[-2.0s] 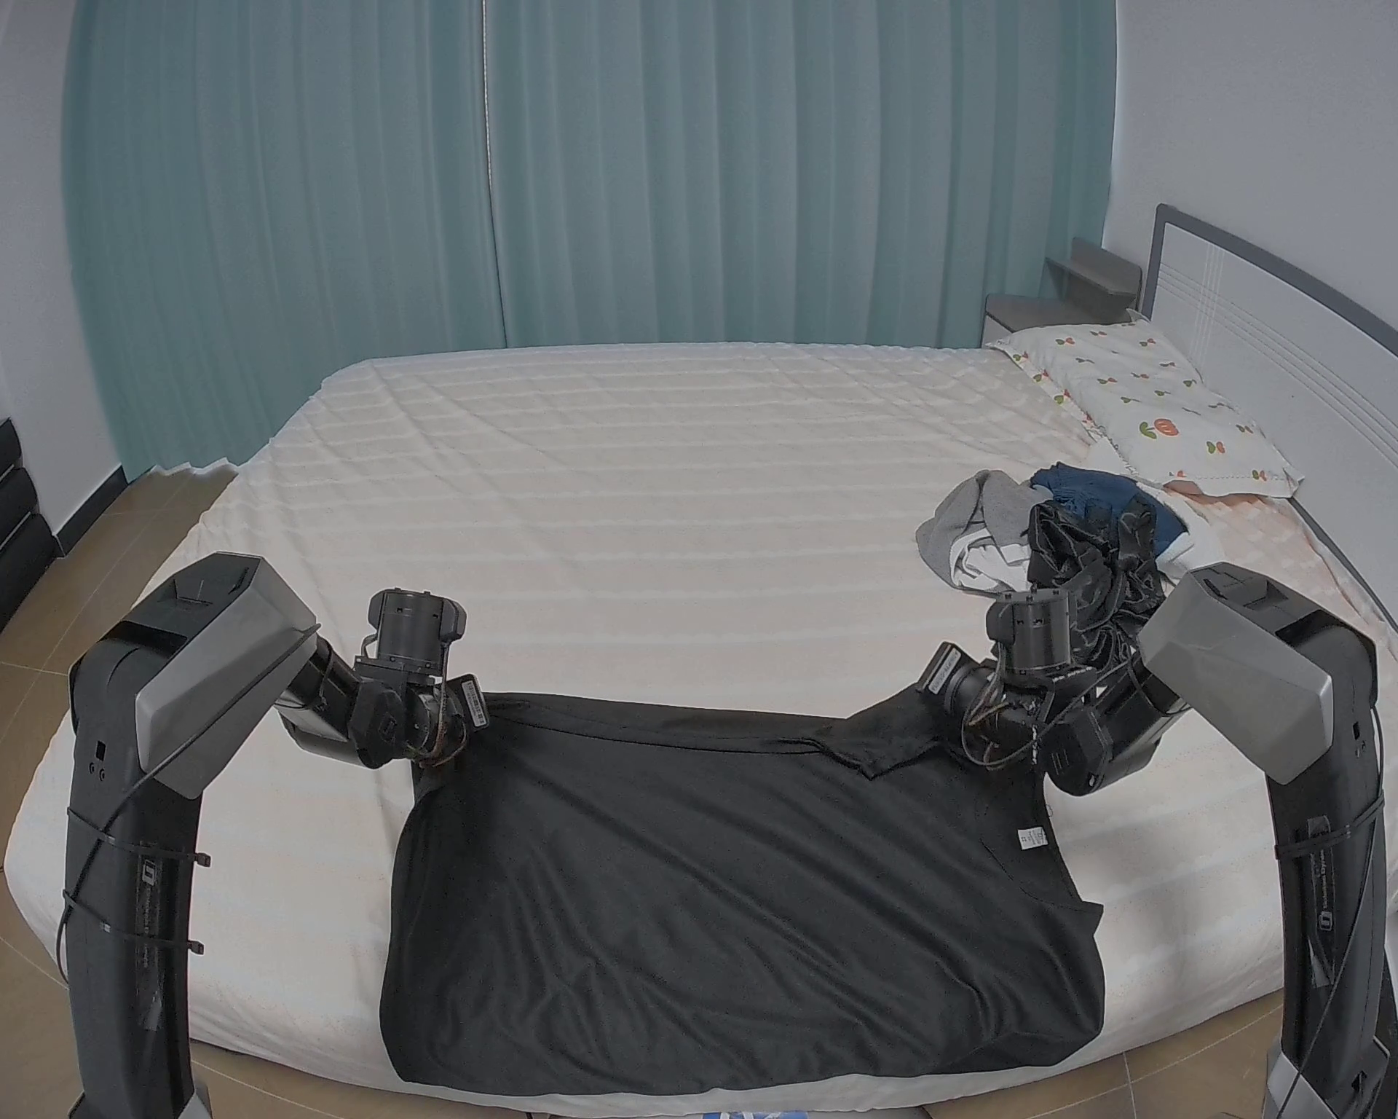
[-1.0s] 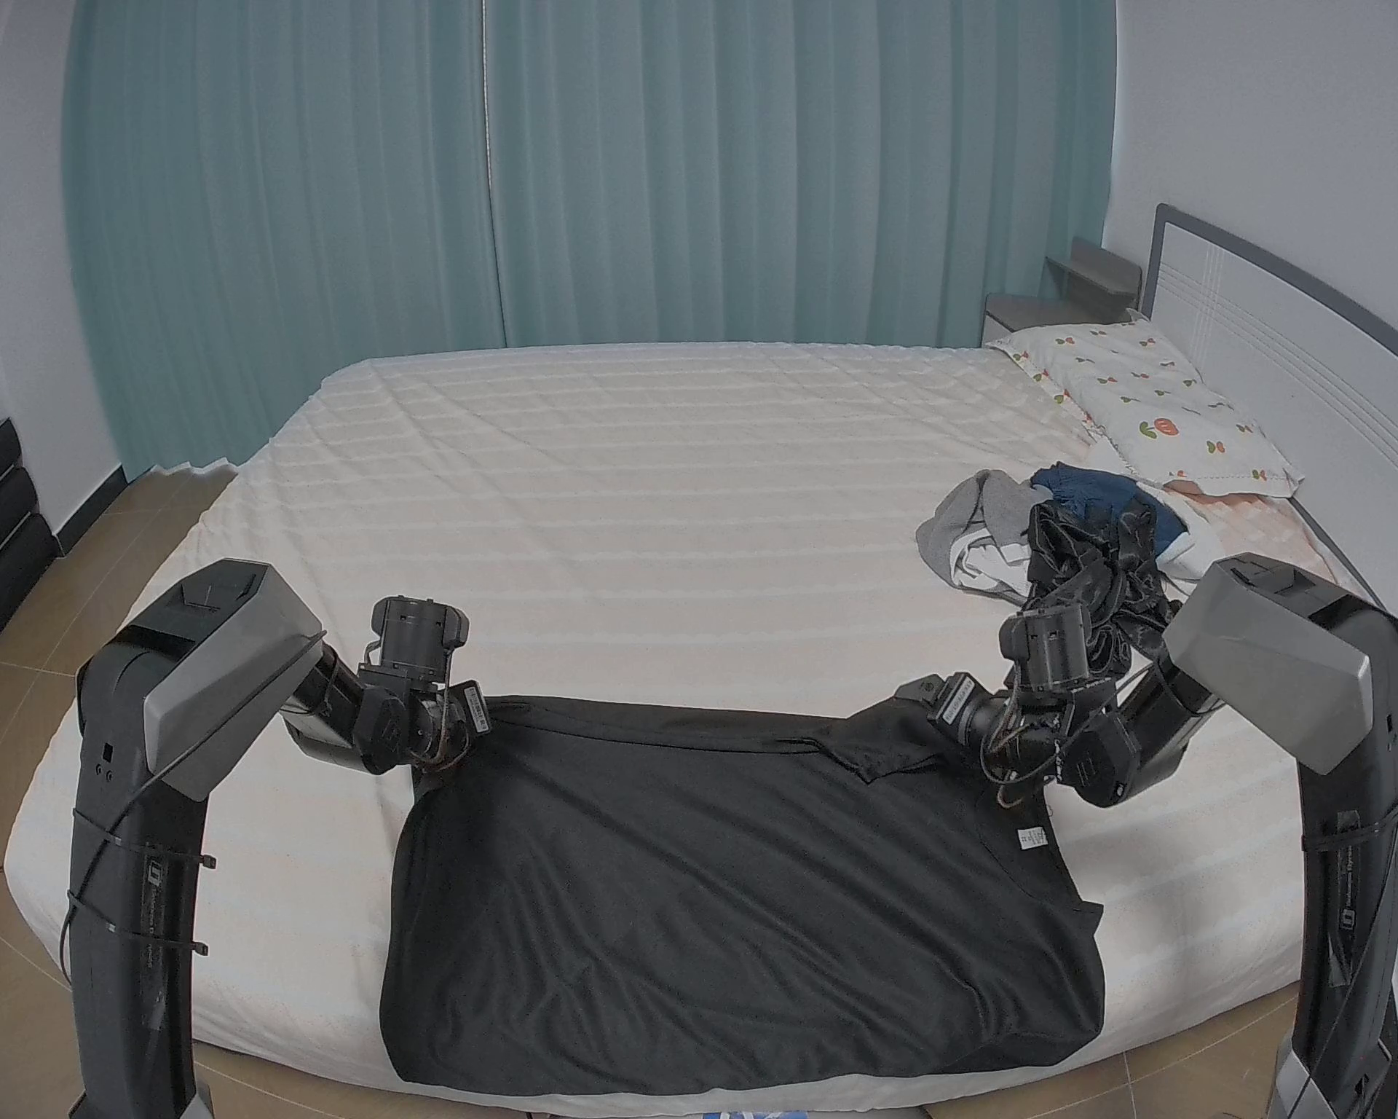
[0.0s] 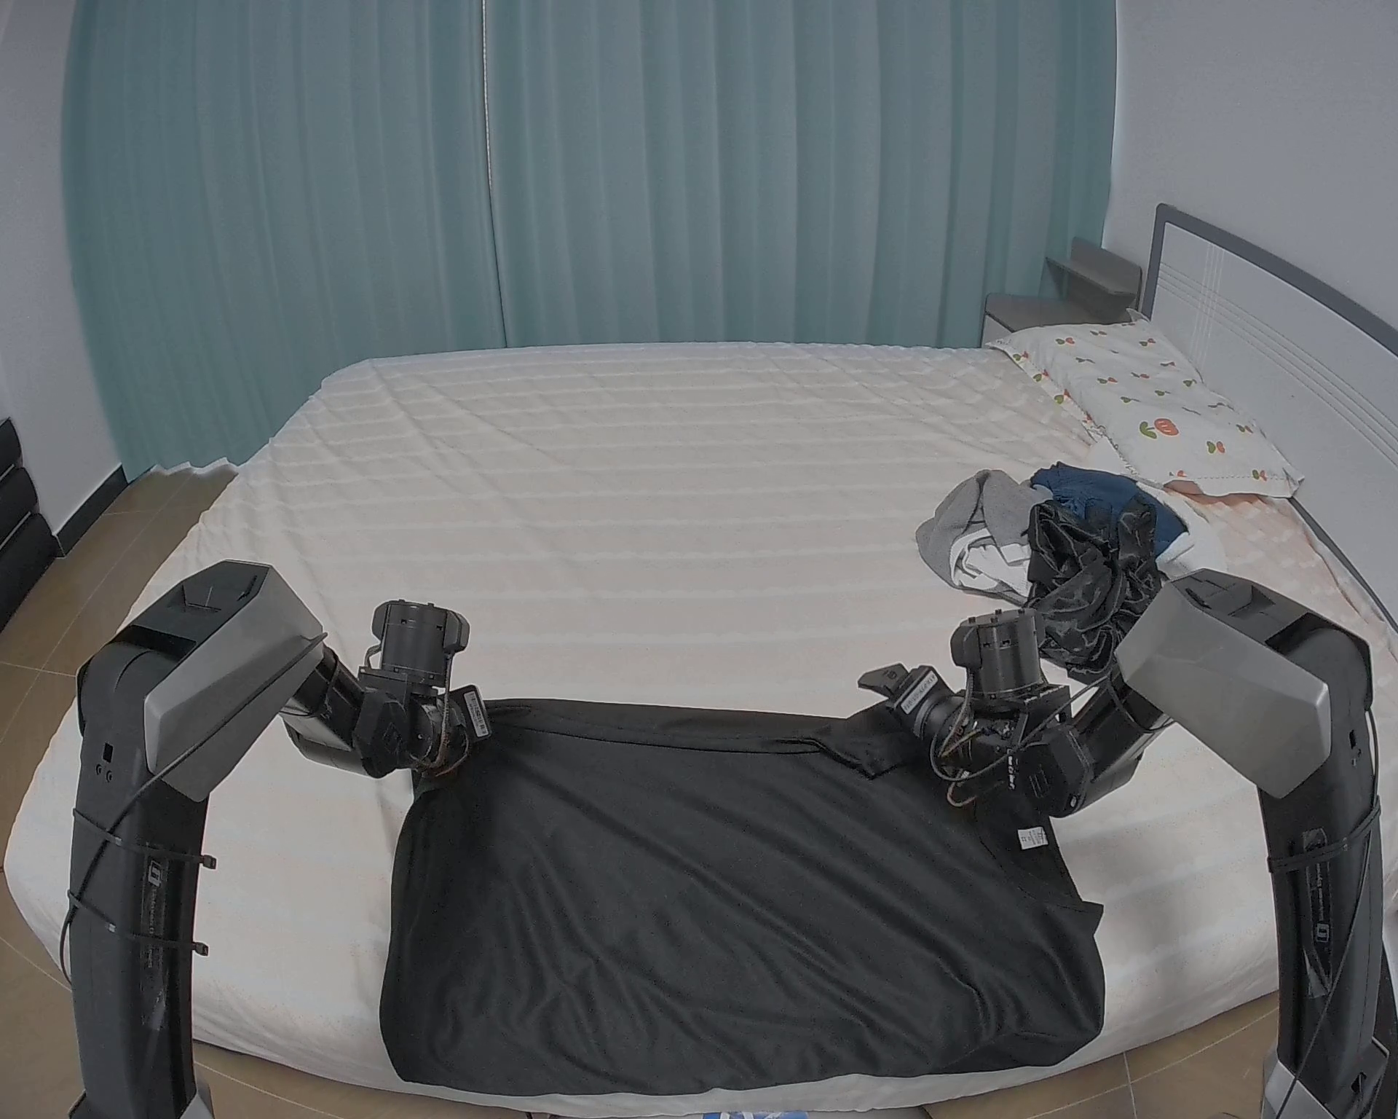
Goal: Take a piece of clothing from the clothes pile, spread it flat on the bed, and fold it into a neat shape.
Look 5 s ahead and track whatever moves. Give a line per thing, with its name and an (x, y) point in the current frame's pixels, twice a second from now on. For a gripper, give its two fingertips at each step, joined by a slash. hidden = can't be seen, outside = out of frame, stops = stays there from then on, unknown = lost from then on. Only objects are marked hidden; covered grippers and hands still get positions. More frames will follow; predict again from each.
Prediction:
robot's right gripper: (866, 659)/(919, 724) (857, 543)/(911, 595) (888, 578)/(947, 617) (896, 646)/(951, 672) (931, 645)/(934, 647) (909, 646)/(963, 665) (912, 672)/(925, 676) (955, 609)/(958, 610) (922, 635)/(973, 657) (898, 666)/(955, 683) (938, 667)/(941, 668)

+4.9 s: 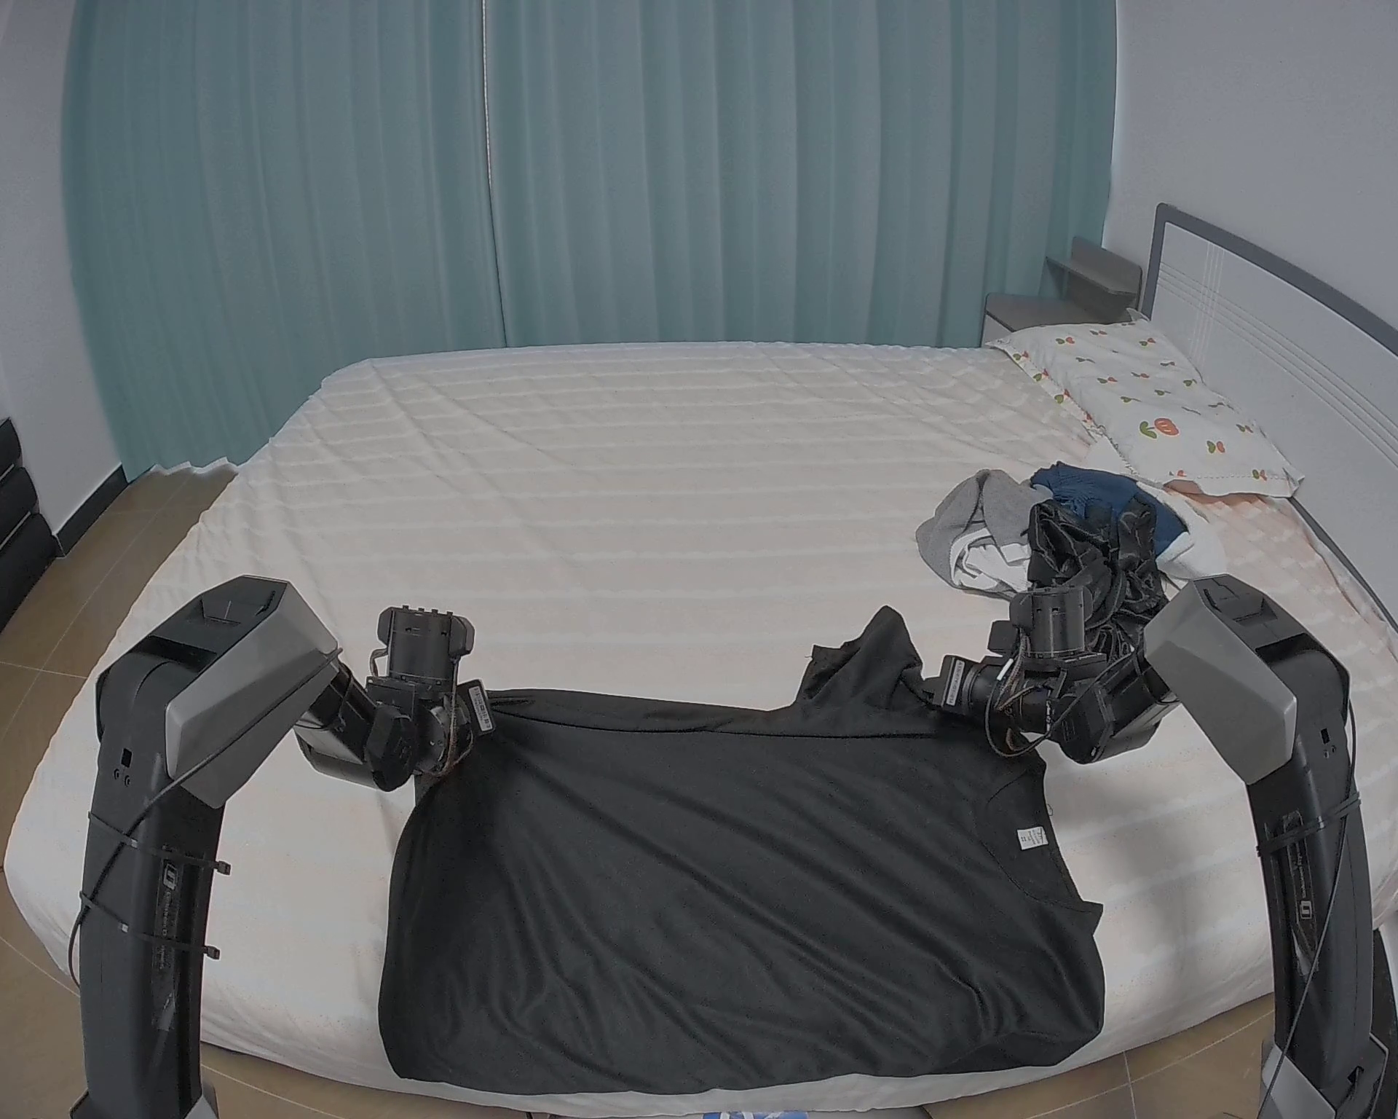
robot's left gripper: (446, 710)/(450, 708) (445, 707)/(449, 706) (446, 701)/(450, 700) (449, 685)/(460, 681) (411, 676)/(489, 646) (398, 694)/(470, 653) (427, 728)/(499, 685) (422, 729)/(500, 702) (380, 690)/(453, 658) (359, 678)/(424, 635) (400, 687)/(469, 645)
robot's right gripper: (932, 674)/(936, 675) (951, 650)/(955, 651) (983, 606)/(987, 607) (983, 609)/(992, 612) (963, 623)/(1026, 649) (996, 672)/(1049, 722) (1001, 691)/(1048, 746) (997, 701)/(1045, 755) stops

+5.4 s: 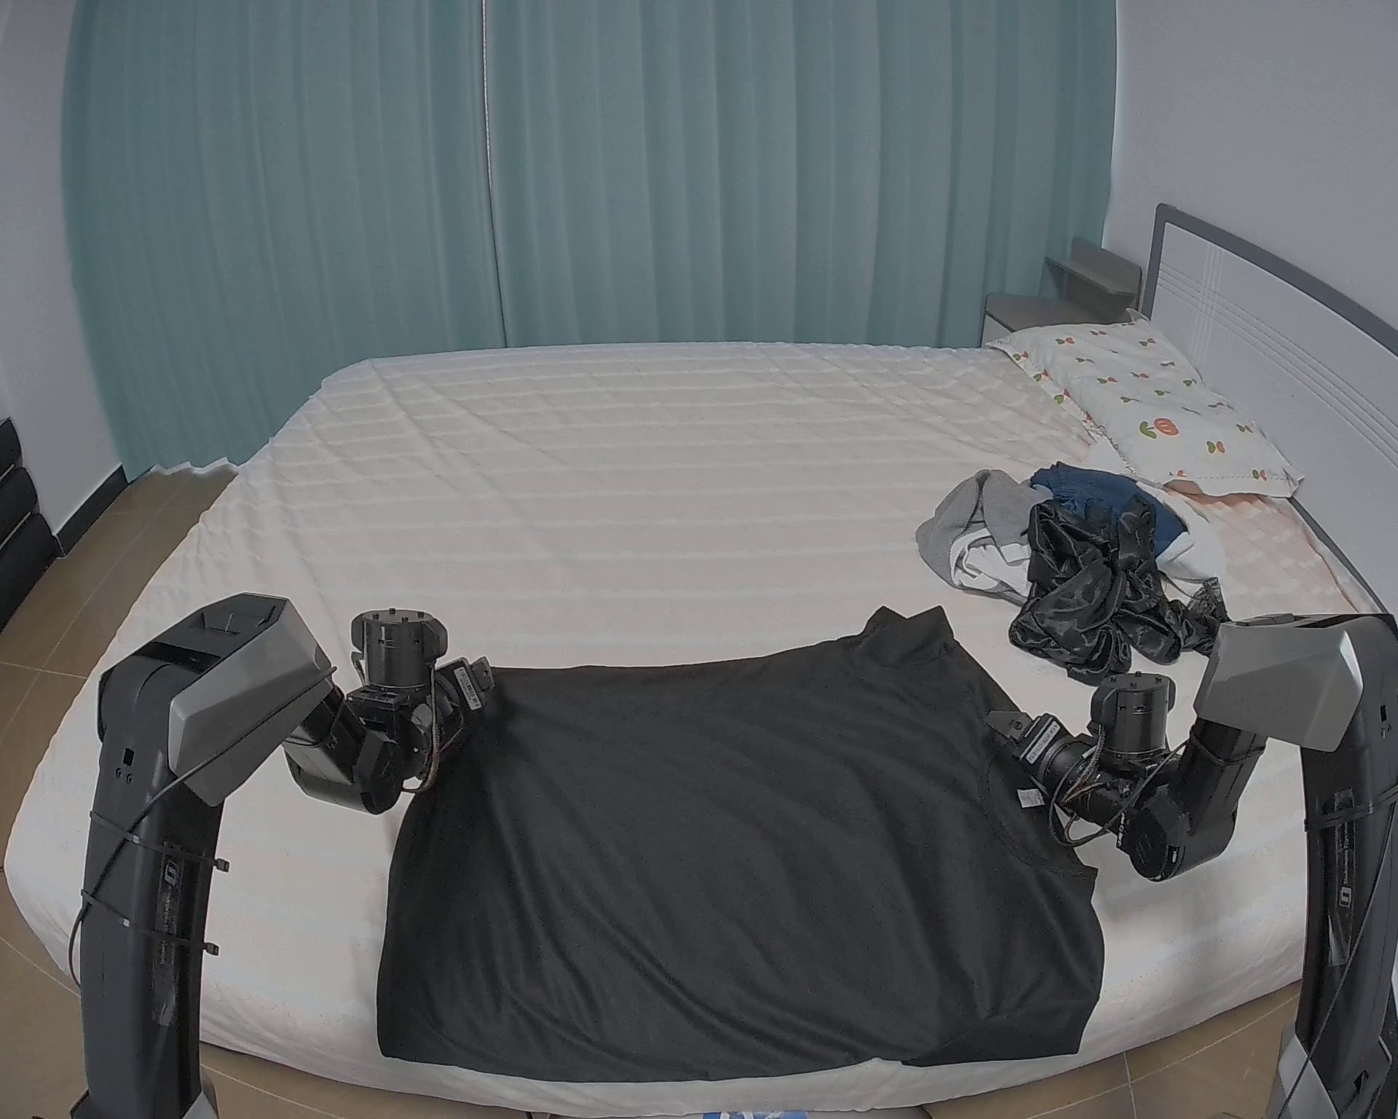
robot's left gripper: (410, 696)/(486, 667) (398, 720)/(477, 703) (364, 691)/(439, 670) (355, 678)/(424, 647) (371, 650)/(432, 604) (400, 682)/(460, 638) (431, 660)/(435, 657) (427, 658)/(430, 655) (417, 660)/(419, 657) stops
robot's right gripper: (993, 713)/(1042, 765) (990, 715)/(1039, 768) (990, 717)/(1039, 769) (987, 718)/(1036, 770) (986, 719)/(1036, 770) (983, 721)/(1033, 772) (1025, 691)/(1070, 747) (1021, 683)/(1065, 735) (996, 673)/(1042, 723) (965, 648)/(1021, 680) (949, 634)/(997, 657)

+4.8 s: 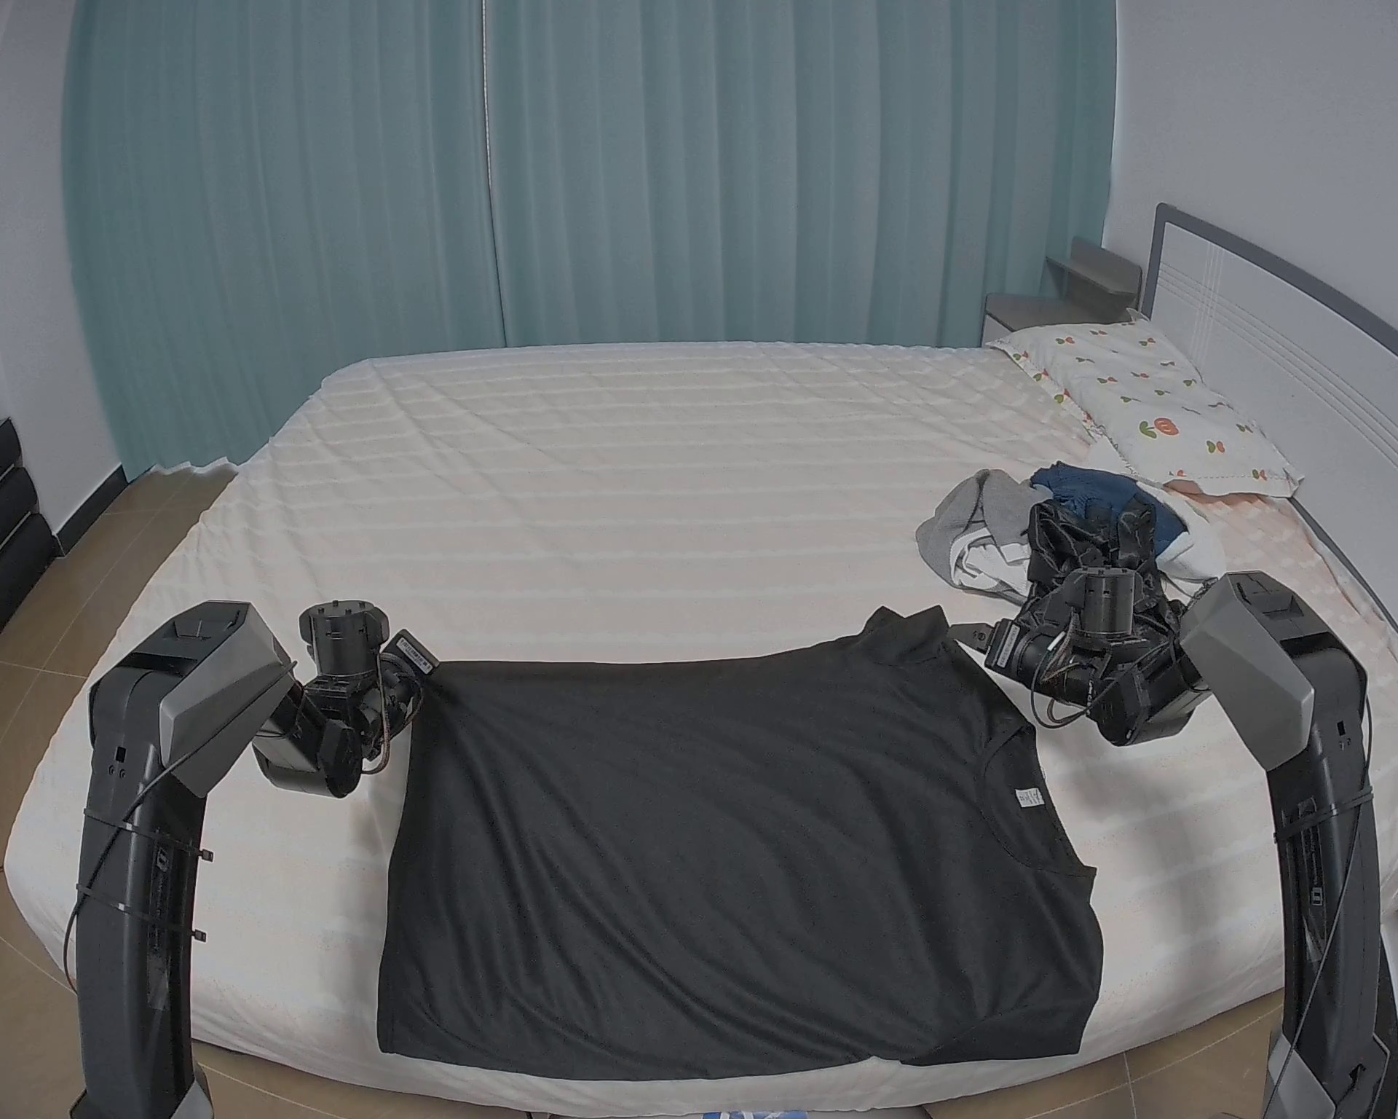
black T-shirt: (732, 861) (734, 849) (735, 837) (737, 834) (737, 835) (738, 837) (738, 807) (738, 780) (737, 767) (736, 754) (735, 753)
robot's left gripper: (411, 660)/(414, 657) (411, 663)/(414, 660) (412, 649)/(414, 646) (413, 646)/(416, 643) (388, 670)/(437, 614) (383, 685)/(435, 625) (363, 840)/(424, 780) (386, 930)/(451, 873) (409, 928)/(478, 876) (409, 952)/(486, 911) (427, 927)/(431, 925)
robot's right gripper: (953, 623)/(1010, 652) (969, 653)/(973, 655) (996, 602)/(999, 604) (991, 604)/(1000, 609) (980, 643)/(1039, 671) (1032, 706)/(1089, 747) (1049, 753)/(1098, 810) (1044, 794)/(1089, 850) (1042, 803)/(1086, 860) stops

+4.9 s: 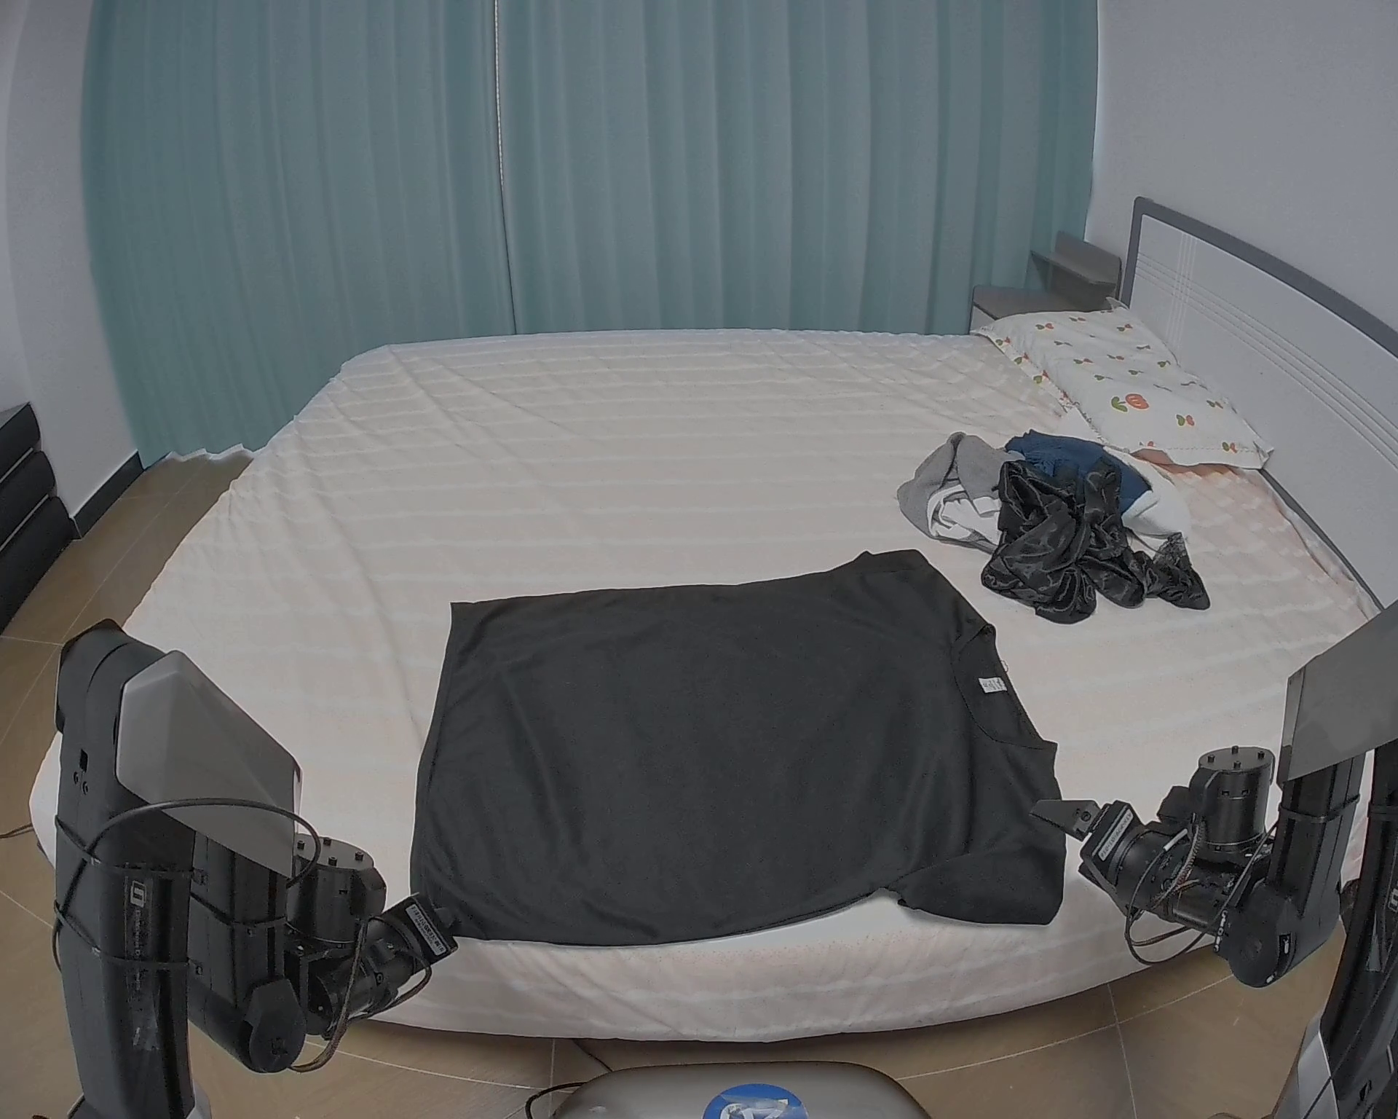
black T-shirt: (736, 754) (732, 750) (732, 747) (733, 745) (734, 734) (734, 719) (734, 719) (734, 719) (734, 720) (740, 729) (747, 743)
robot's left gripper: (427, 927)/(442, 919) (405, 923)/(409, 921) (408, 913)/(412, 911) (409, 894)/(413, 891) (411, 839)/(415, 836) (411, 827)/(415, 824) (411, 833)/(414, 830) (411, 839)/(414, 836) (411, 841)/(415, 838) (412, 845)/(415, 841) (395, 872)/(399, 870)
robot's right gripper: (1040, 802)/(1084, 860) (1041, 804)/(1086, 861) (1026, 814)/(1080, 859) (1031, 807)/(1048, 821) (1037, 745)/(1039, 747) (1018, 696)/(1023, 701) (998, 676)/(1046, 725) (994, 766)/(1046, 794) (964, 787)/(1005, 804) (1026, 836)/(1029, 837) (1060, 909)/(1063, 910)

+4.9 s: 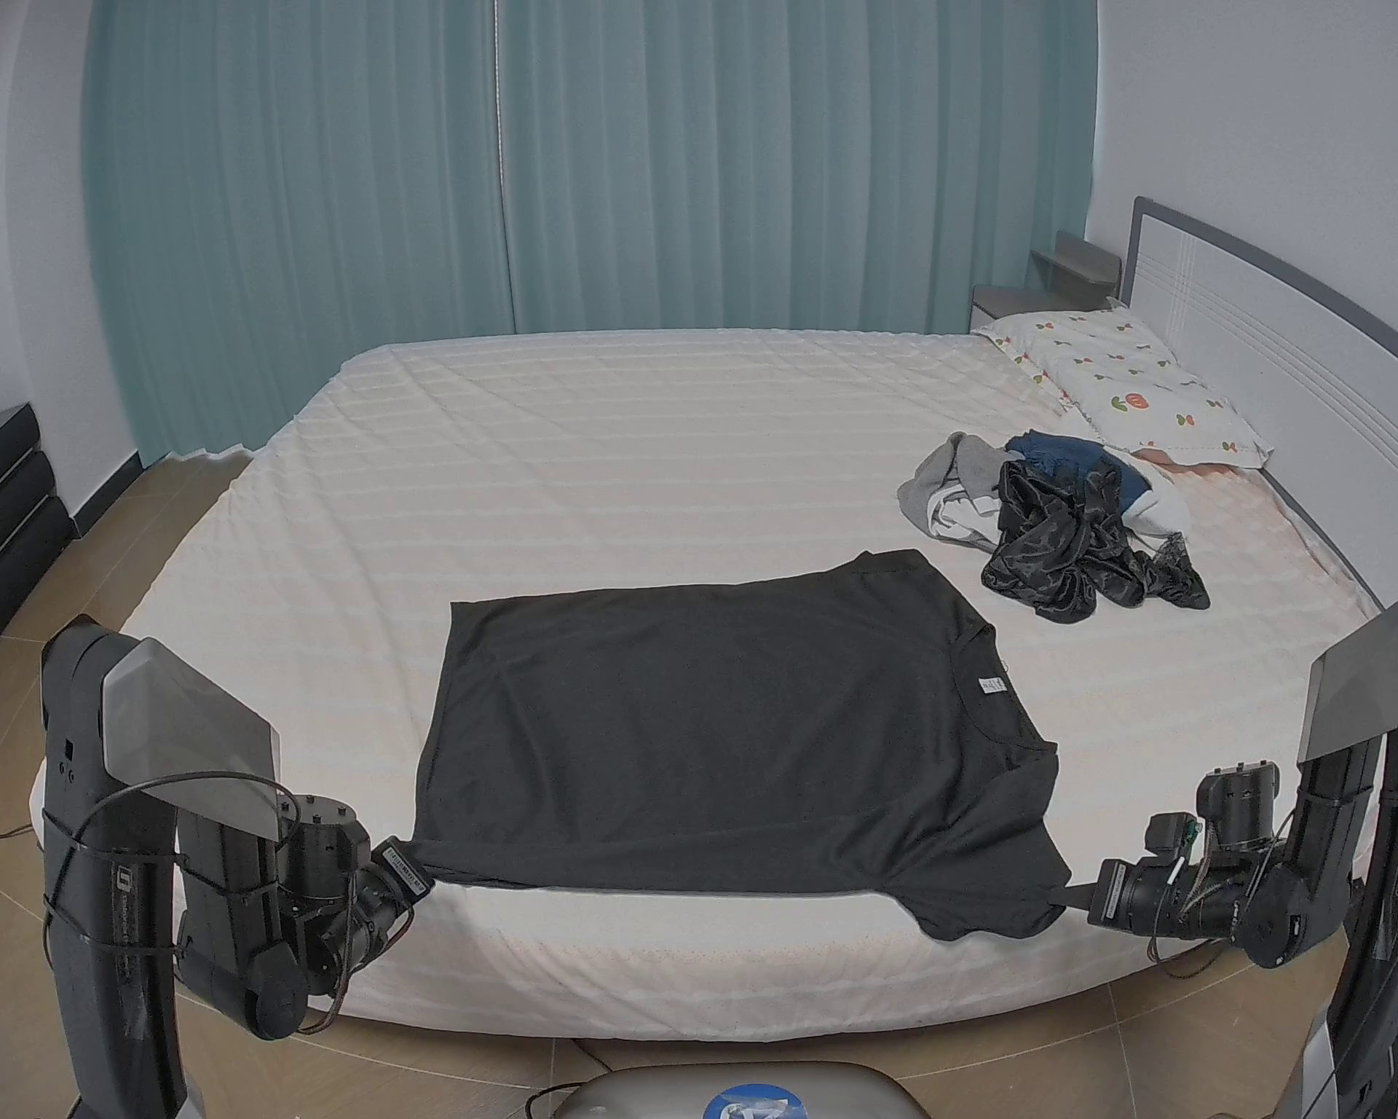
robot's left gripper: (400, 865)/(403, 863) (381, 899)/(385, 897) (389, 927)/(404, 922) (338, 921)/(421, 890) (350, 898)/(416, 847) (355, 900)/(417, 847) (356, 907)/(418, 854) (387, 926)/(453, 880) (397, 918)/(469, 896) (409, 893)/(480, 880) (429, 904)/(454, 900)
robot's right gripper: (1057, 894)/(1060, 895) (1065, 949)/(1068, 949) (1035, 959)/(1080, 962) (1047, 851)/(1101, 873) (1037, 781)/(1086, 817) (1055, 795)/(1058, 798) (1067, 808)/(1074, 813) (1050, 788)/(1097, 828) (1047, 791)/(1094, 831) (1043, 794)/(1090, 834) (1041, 786)/(1085, 823)

